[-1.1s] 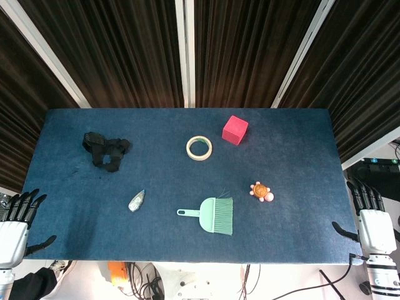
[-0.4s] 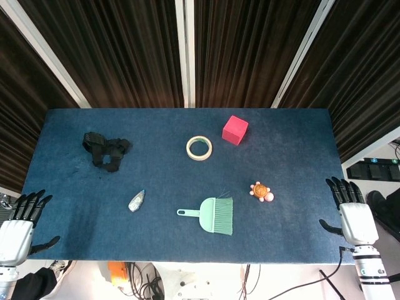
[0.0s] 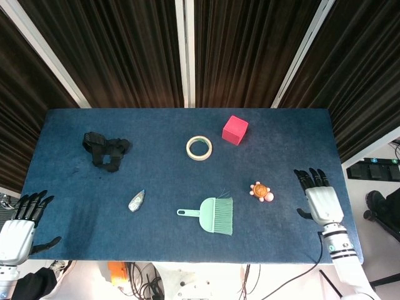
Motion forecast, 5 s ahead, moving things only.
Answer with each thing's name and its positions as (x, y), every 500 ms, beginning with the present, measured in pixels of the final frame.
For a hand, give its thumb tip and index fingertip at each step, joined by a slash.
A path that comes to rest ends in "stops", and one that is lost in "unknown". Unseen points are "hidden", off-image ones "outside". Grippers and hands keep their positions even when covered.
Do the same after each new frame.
right robot hand: (297, 209)/(294, 170) (276, 202)/(269, 167) (268, 199)/(261, 175) (264, 196)/(260, 180) (266, 192)/(262, 181) (273, 199)/(264, 176) (266, 201)/(257, 176) (260, 197)/(257, 184) stops

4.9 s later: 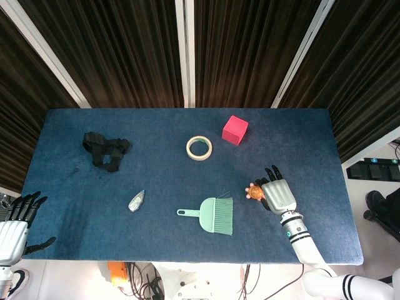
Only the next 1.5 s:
orange and pink toy turtle: (257, 193) (258, 191) (266, 195) (266, 195)
right robot hand: (261, 199)/(256, 182) (261, 196)/(258, 183) (269, 203)/(264, 183) (290, 208)/(288, 168)

